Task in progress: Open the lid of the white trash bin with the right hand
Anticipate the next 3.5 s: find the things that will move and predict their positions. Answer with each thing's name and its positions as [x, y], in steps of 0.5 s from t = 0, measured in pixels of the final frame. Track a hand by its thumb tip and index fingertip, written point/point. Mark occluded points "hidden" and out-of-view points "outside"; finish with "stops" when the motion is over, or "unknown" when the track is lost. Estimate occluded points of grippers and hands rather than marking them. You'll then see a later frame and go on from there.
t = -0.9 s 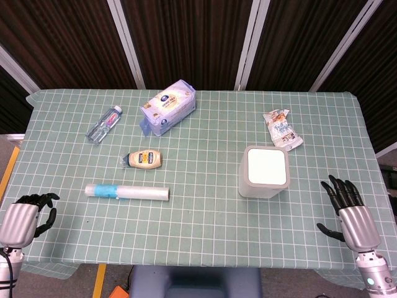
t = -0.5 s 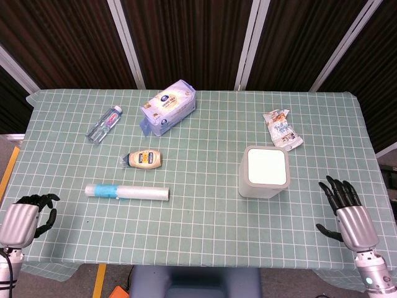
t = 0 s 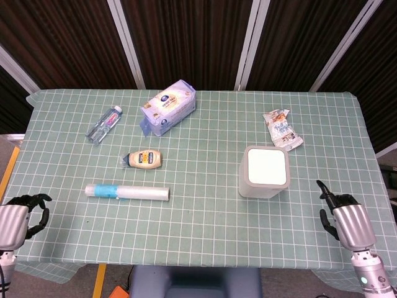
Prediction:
right hand: [322, 210]/[318, 181] [302, 205]/[291, 180] [289, 199]/[277, 174] [288, 198]/[275, 173] [295, 199]/[285, 171] [323, 197]/[327, 163] [329, 211]/[338, 171] [327, 214]/[335, 174]

